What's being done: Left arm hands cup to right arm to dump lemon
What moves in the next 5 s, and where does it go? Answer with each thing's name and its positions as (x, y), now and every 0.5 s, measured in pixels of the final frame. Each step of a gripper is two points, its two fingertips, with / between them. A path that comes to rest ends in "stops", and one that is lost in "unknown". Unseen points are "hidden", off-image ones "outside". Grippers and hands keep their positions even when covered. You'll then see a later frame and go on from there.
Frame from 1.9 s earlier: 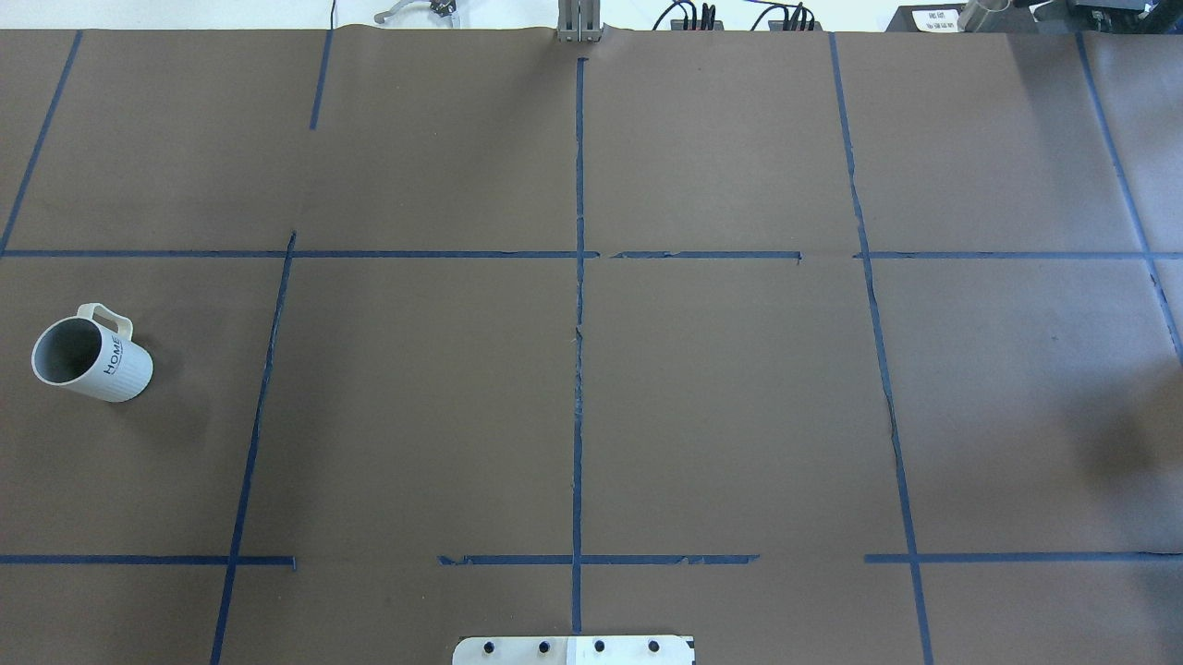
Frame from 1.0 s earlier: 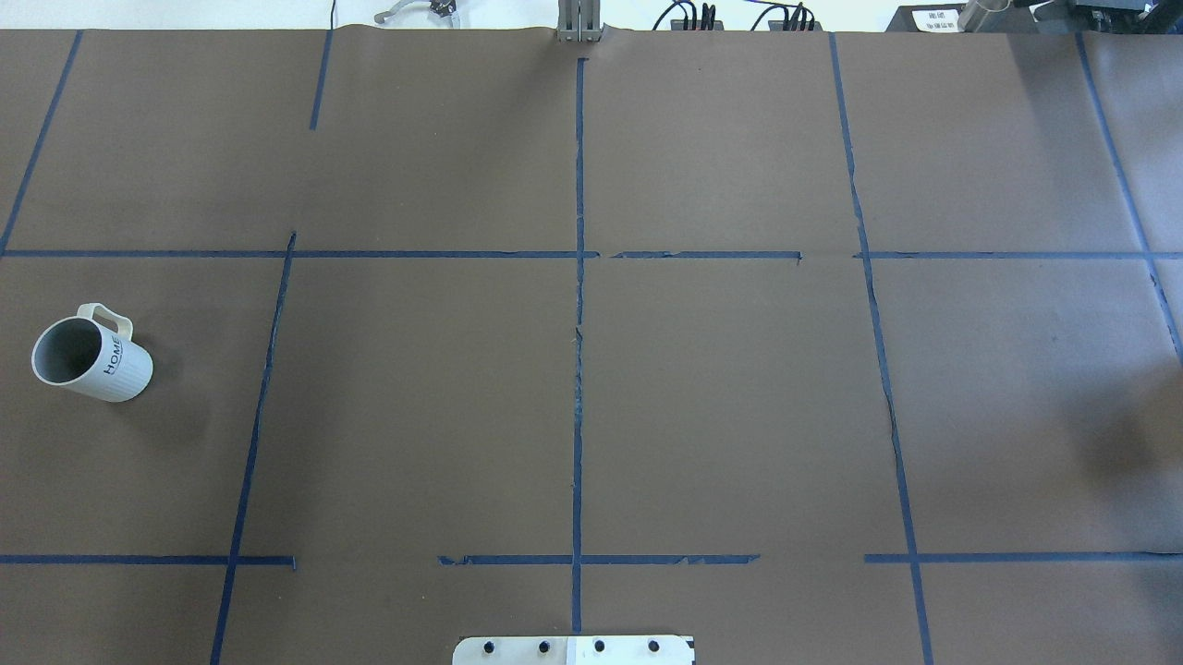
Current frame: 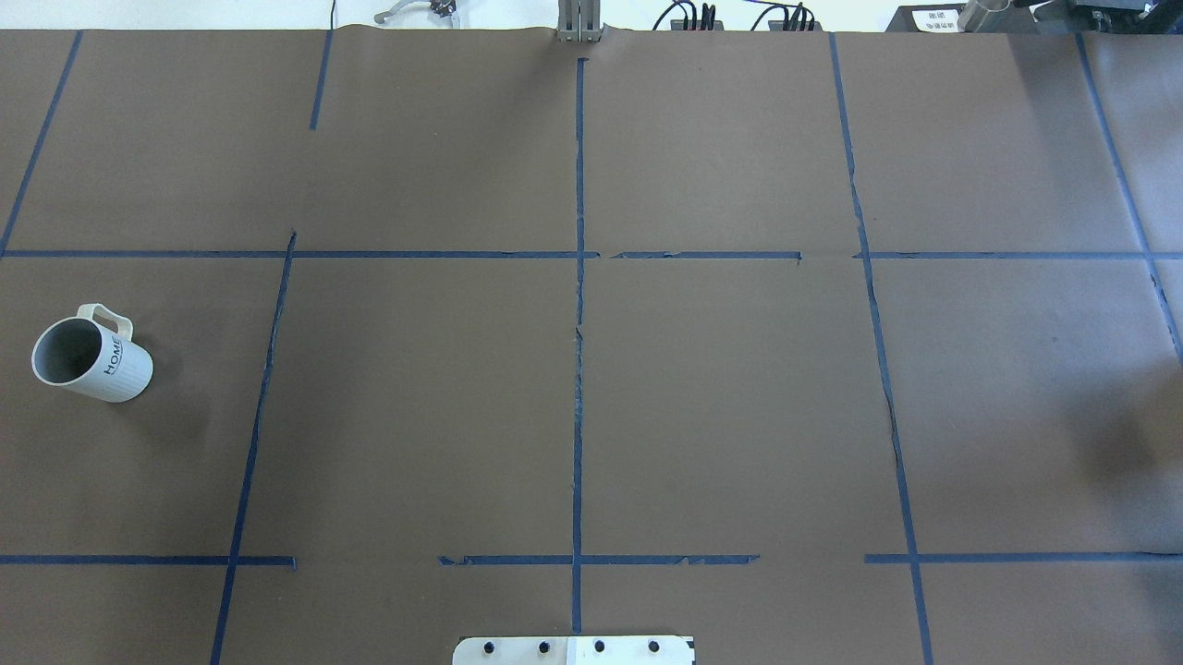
white mug: (94, 357) (94, 357) (94, 357) (94, 357) (94, 357) (117, 332) (220, 239) (379, 215) (440, 198) (487, 227) (522, 268)
yellow-green lemon: hidden hidden hidden hidden hidden hidden hidden (408, 225) (442, 211) (487, 240) (522, 281)
robot's left gripper: outside outside/(13, 333) outside/(53, 338) (3, 351)/(65, 352) (34, 361)/(61, 361) (73, 334)/(76, 334) (189, 237)/(192, 236) (344, 226)/(347, 225) (397, 209)/(400, 208) (444, 238)/(448, 237) (479, 281)/(483, 280)
robot's right gripper: outside outside outside outside outside outside (1027, 253)/(1091, 234) (845, 237)/(914, 211) (677, 304)/(755, 274) (575, 347)/(659, 319) (561, 350)/(646, 322)

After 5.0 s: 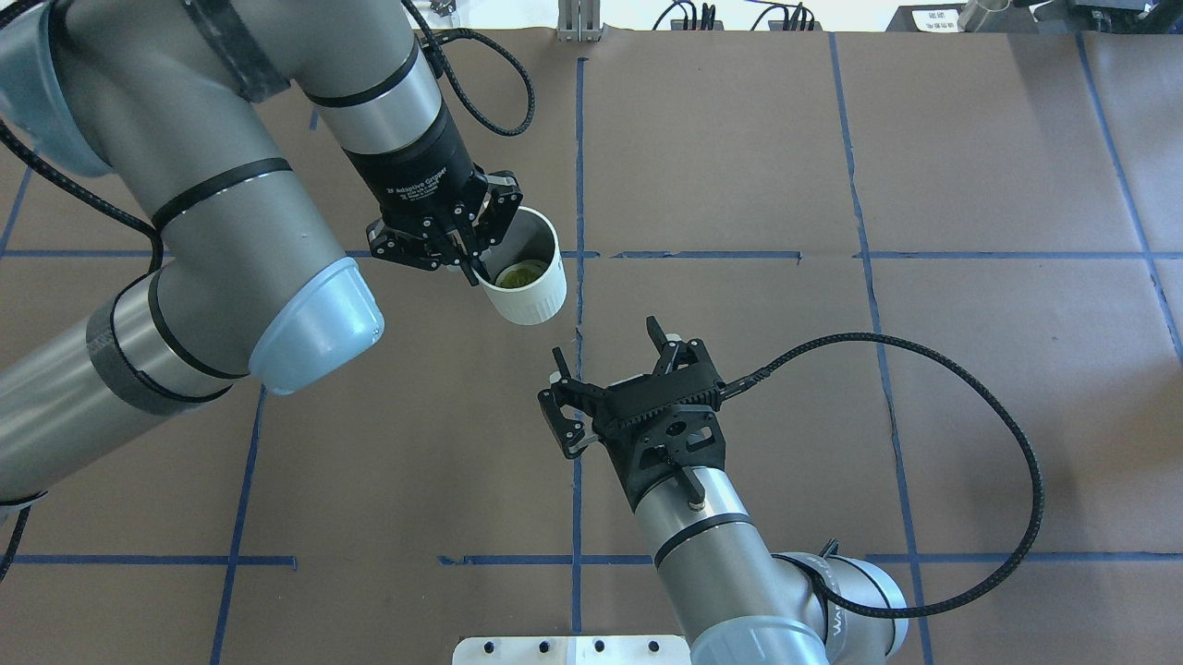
white mug: (521, 266) (539, 293) (557, 320) (572, 342) (577, 349) (579, 356) (581, 358) (585, 356) (749, 316) (883, 304) (968, 303)
yellow-green lemon: (521, 279) (539, 304) (557, 330) (572, 351) (577, 360) (580, 368) (583, 370) (590, 369) (739, 331) hidden hidden
robot's left gripper: (478, 278)/(481, 277) (502, 315)/(506, 314) (520, 337)/(523, 336) (530, 356)/(534, 355) (535, 364)/(539, 363) (535, 368)/(541, 367) (506, 377)/(567, 356) (438, 340)/(537, 301) (395, 318)/(492, 276) (368, 319)/(462, 279) (360, 321)/(452, 282)
robot's right gripper: (560, 350)/(646, 322) (551, 361)/(635, 333) (540, 373)/(624, 343) (539, 373)/(623, 344) (541, 374)/(624, 344) (544, 375)/(618, 346) (546, 380)/(618, 350) (566, 364)/(641, 337) (693, 332)/(766, 315) (824, 319)/(891, 306) (935, 330)/(994, 316)

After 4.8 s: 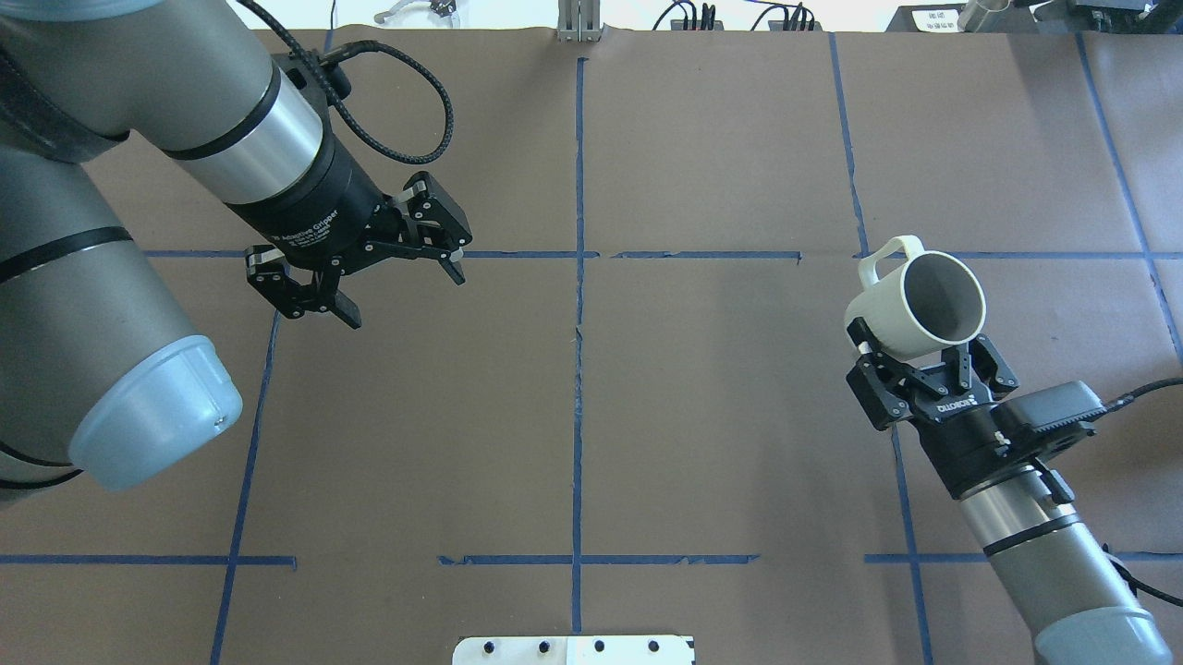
white mug: (917, 303) (1064, 303) hidden hidden hidden hidden hidden hidden hidden hidden hidden
robot's right gripper: (895, 324)/(957, 311) (1004, 327)/(1056, 316) (1119, 283)/(1159, 287) outside outside outside outside outside outside outside outside

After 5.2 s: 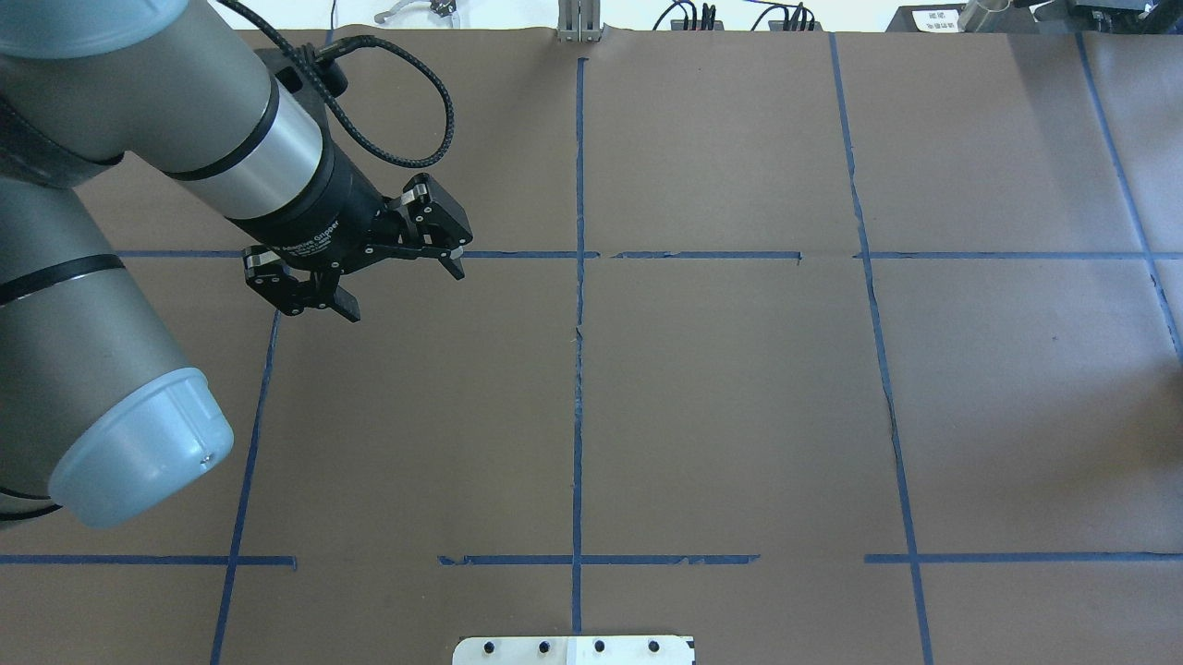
white mug: hidden hidden (1066, 92) (869, 133) (672, 175) (619, 200) (607, 204) stops
robot's left gripper: (361, 311)/(455, 273) (363, 310)/(457, 272) (382, 281)/(474, 244) (451, 226)/(540, 191) (521, 178)/(608, 143) (541, 181)/(624, 149) (519, 201)/(600, 174) (526, 208)/(595, 185) (536, 211)/(589, 194) (562, 205)/(568, 203) (565, 198)/(570, 197)
robot's right gripper: outside outside/(1175, 138) (955, 104)/(980, 131) (732, 157)/(790, 160) (617, 205)/(683, 194) (579, 228)/(647, 215) (578, 230)/(646, 218) (565, 224)/(635, 212) (558, 221)/(628, 208) (557, 219)/(627, 207) (561, 233)/(639, 219)

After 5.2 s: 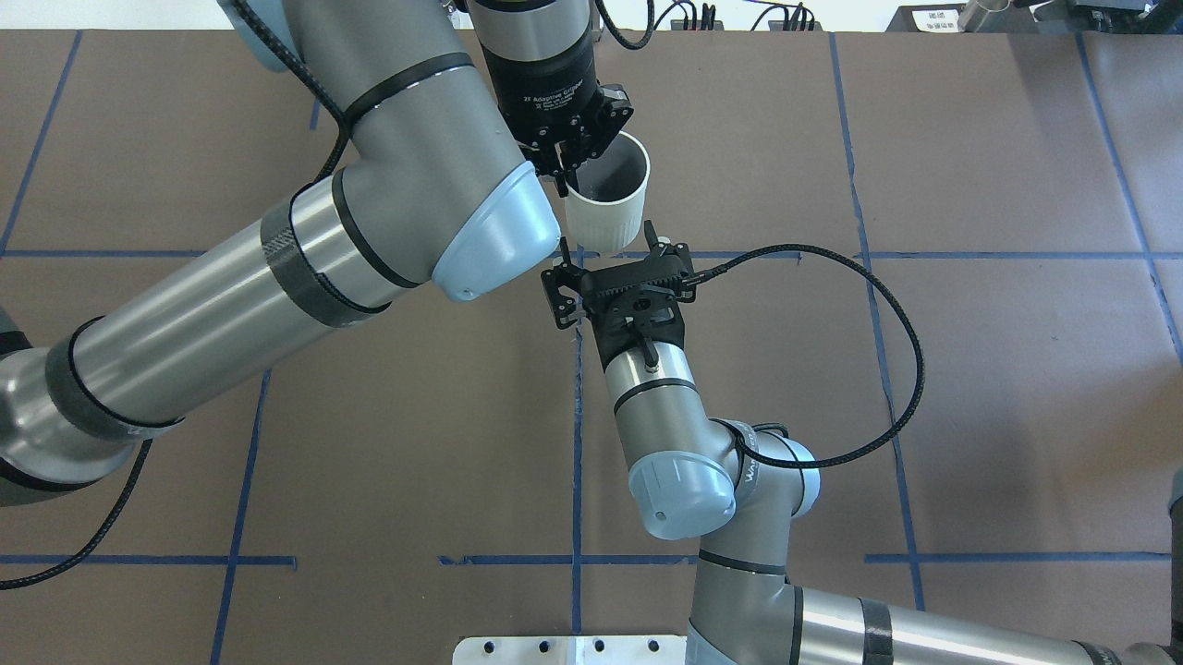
white mug: (606, 192) (559, 157) (421, 158) (281, 204) (182, 262) (86, 319) (67, 344) (76, 348) (83, 360) (90, 374) (94, 383)
robot's left gripper: (564, 191)/(569, 189) (539, 143)/(543, 142) (375, 158)/(379, 157) (187, 188)/(191, 188) (77, 258)/(81, 258) (26, 318)/(30, 318) (12, 343)/(15, 343) (21, 351)/(24, 350) (29, 362)/(32, 361) (40, 382)/(43, 381) (34, 383)/(57, 381)
robot's right gripper: (567, 240)/(643, 225) (577, 255)/(652, 239) (592, 232)/(666, 218) (639, 207)/(709, 192) (760, 168)/(826, 154) (903, 180)/(976, 161) (1093, 269)/(1164, 255) (1171, 305)/outside stops

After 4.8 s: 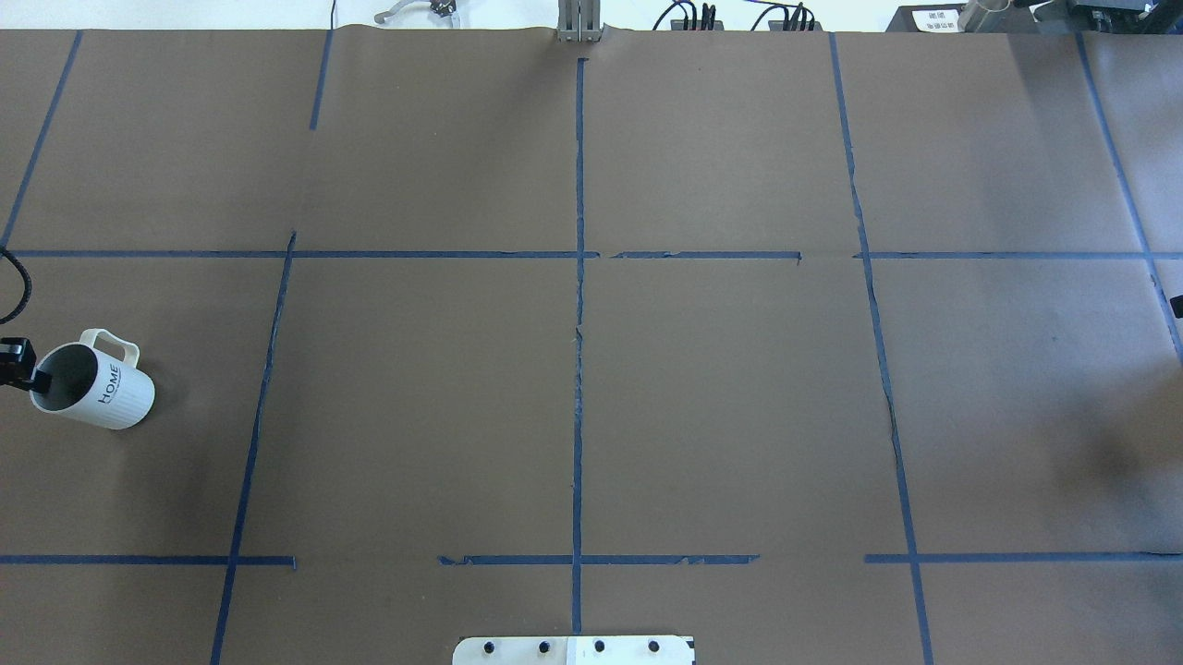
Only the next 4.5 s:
robot's left gripper: (42, 387)/(51, 386) (3, 363)/(59, 356) outside/(1, 311) outside outside outside outside outside outside outside
robot's right gripper: (1173, 310)/outside (1173, 309)/outside outside outside outside outside outside outside stops

